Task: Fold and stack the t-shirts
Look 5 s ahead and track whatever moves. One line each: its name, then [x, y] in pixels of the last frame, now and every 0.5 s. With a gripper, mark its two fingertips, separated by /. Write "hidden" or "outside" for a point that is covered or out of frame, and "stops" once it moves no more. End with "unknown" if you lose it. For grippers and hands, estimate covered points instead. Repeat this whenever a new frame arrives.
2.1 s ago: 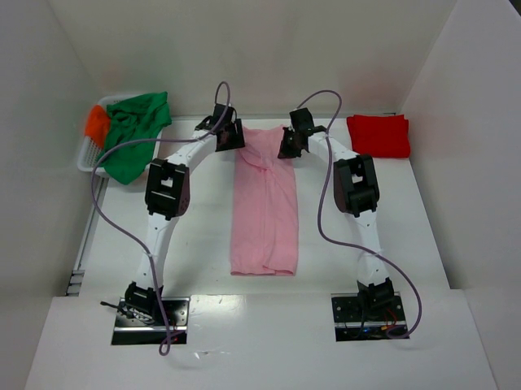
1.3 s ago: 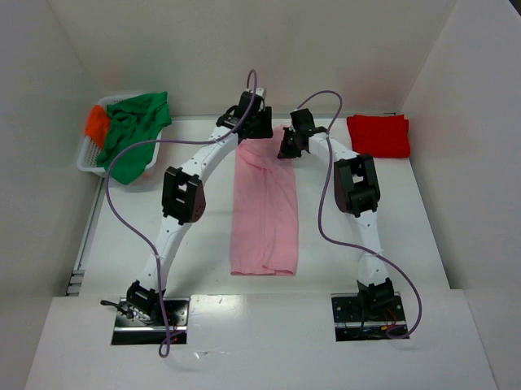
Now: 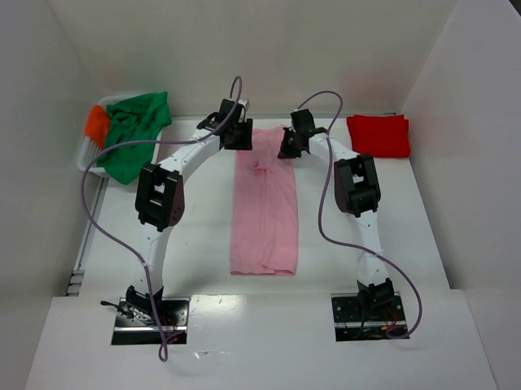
robot's left gripper: [240, 148]/[252, 148] [270, 156]/[272, 156] [263, 172]/[264, 172] [253, 166]/[259, 166] [247, 149]/[248, 148] [233, 148]/[236, 147] [229, 137]/[239, 135] [228, 133]/[246, 134] [270, 194]/[278, 198] [279, 201]/[283, 202] [269, 217]/[274, 218]
robot's right gripper: [278, 157]/[278, 157] [278, 157]/[278, 157] [279, 158]/[279, 158] [279, 158]/[279, 158] [279, 157]/[279, 157] [279, 158]/[279, 158] [280, 157]/[280, 157] [284, 152]/[285, 152] [292, 170]/[292, 170] [291, 181]/[291, 181] [289, 179]/[289, 179]

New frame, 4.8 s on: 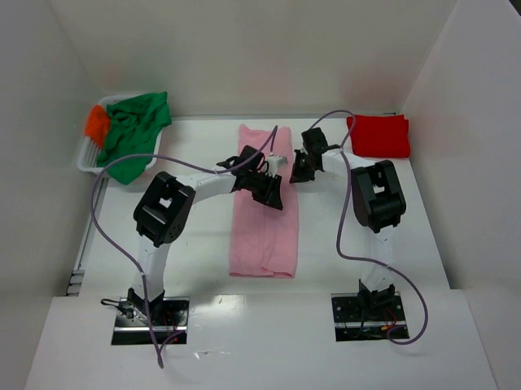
pink t-shirt: [265, 205] [260, 207] [258, 207] [258, 207] [258, 207] [257, 206] [256, 203] [256, 201] [256, 199] stops
robot's left gripper: [278, 206]/[282, 208] [267, 217]/[273, 219] [263, 207]/[274, 212] [254, 229]/[259, 230] [244, 236]/[248, 237] [256, 227]/[263, 230] [259, 239]/[267, 242] [253, 243]/[259, 246] [249, 244]/[258, 246] [236, 231]/[250, 233] [224, 235]/[241, 236]
robot's right gripper: [291, 181]/[291, 181] [289, 179]/[289, 179] [287, 177]/[287, 177] [281, 174]/[281, 174] [280, 172]/[280, 172] [277, 167]/[277, 167] [274, 163]/[274, 163] [274, 163]/[274, 163] [274, 163]/[274, 163] [274, 163]/[274, 163] [271, 157]/[278, 159]

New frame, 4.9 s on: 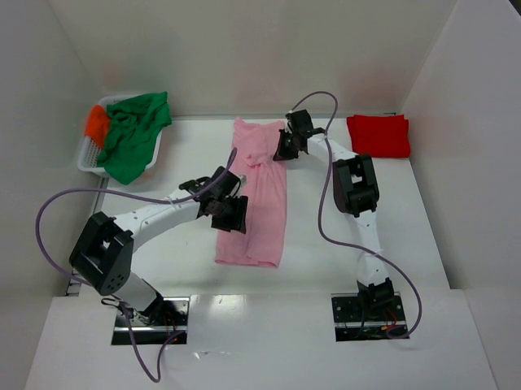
pink t-shirt: [254, 197] [254, 197] [254, 197] [254, 197] [255, 197] [255, 197] [259, 198] [260, 199] [260, 199] [261, 189] [262, 178]
robot's left gripper: [231, 230]/[245, 231] [222, 234]/[242, 235] [217, 236]/[235, 235] [217, 244]/[234, 240] [212, 240]/[230, 235] [212, 244]/[230, 239] [219, 256]/[235, 252] [224, 263]/[235, 259] [233, 260]/[233, 260] [241, 229]/[241, 229] [240, 191]/[240, 191]
robot's right gripper: [274, 159]/[274, 159] [271, 159]/[291, 164] [279, 231]/[301, 237] [276, 240]/[293, 246] [269, 259]/[282, 261] [280, 258]/[280, 258] [287, 261]/[289, 261] [287, 262]/[289, 262] [288, 261]/[288, 261] [293, 225]/[293, 225] [284, 195]/[284, 195]

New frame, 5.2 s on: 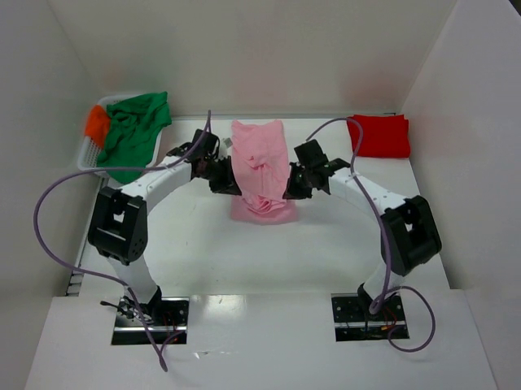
pink t-shirt: [261, 174] [260, 169] [260, 165] stops
robot's left gripper: [241, 194]/[241, 194] [240, 178]/[240, 178] [235, 167]/[235, 167] [236, 163]/[236, 163] [227, 165]/[236, 160] [228, 139]/[230, 138] [245, 187]/[245, 187] [244, 194]/[244, 194] [244, 196]/[244, 196] [243, 195]/[243, 195] [236, 147]/[237, 147]
robot's right gripper: [285, 197]/[285, 197] [284, 174]/[284, 174] [279, 165]/[279, 165] [283, 160]/[283, 160] [274, 154]/[285, 158] [279, 136]/[279, 136] [261, 182]/[261, 182] [258, 176]/[258, 176] [253, 155]/[253, 155] [264, 131]/[265, 131] [274, 144]/[274, 144]

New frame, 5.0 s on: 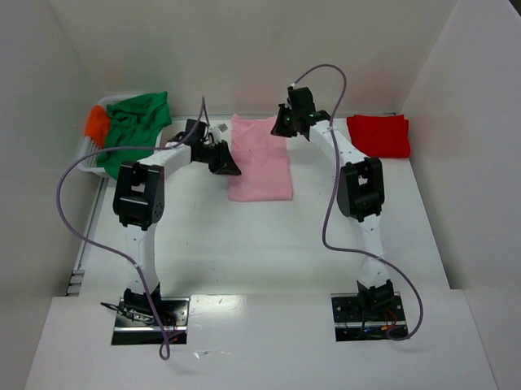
robot's left gripper: [239, 174]/[240, 173] [240, 159]/[240, 159] [239, 163]/[240, 163] [237, 160]/[237, 160] [238, 155]/[239, 154] stops
robot's right gripper: [272, 133]/[272, 133] [274, 156]/[274, 156] [274, 162]/[274, 162] [278, 158]/[278, 158] [268, 123]/[268, 123] [259, 139]/[259, 139] [250, 151]/[250, 151] [255, 155]/[256, 155] [261, 152]/[262, 152] [264, 159]/[265, 159] [272, 148]/[272, 148]

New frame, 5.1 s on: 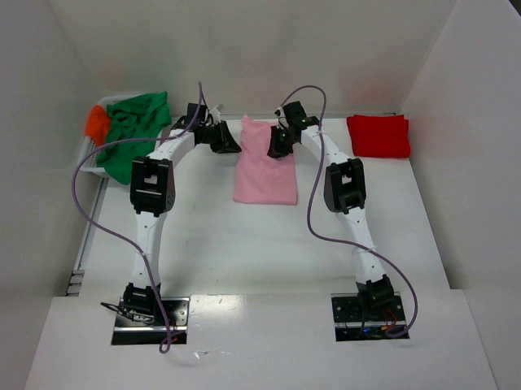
robot's left gripper: [239, 151]/[241, 150] [247, 153]/[247, 153] [252, 162]/[252, 162] [247, 162]/[247, 162] [246, 161]/[246, 161] [230, 148]/[244, 143] [227, 201]/[242, 196] [230, 198]/[241, 194] [236, 200]/[238, 199] [237, 200]/[237, 200] [230, 210]/[230, 210]
robot's right gripper: [268, 158]/[269, 158] [275, 116]/[275, 116] [280, 170]/[280, 170] [289, 163]/[289, 163] [291, 162]/[291, 162] [287, 135]/[305, 141] [293, 199]/[311, 205] [294, 197]/[304, 200] [295, 200]/[297, 201] [298, 202]/[298, 202] [302, 208]/[302, 208]

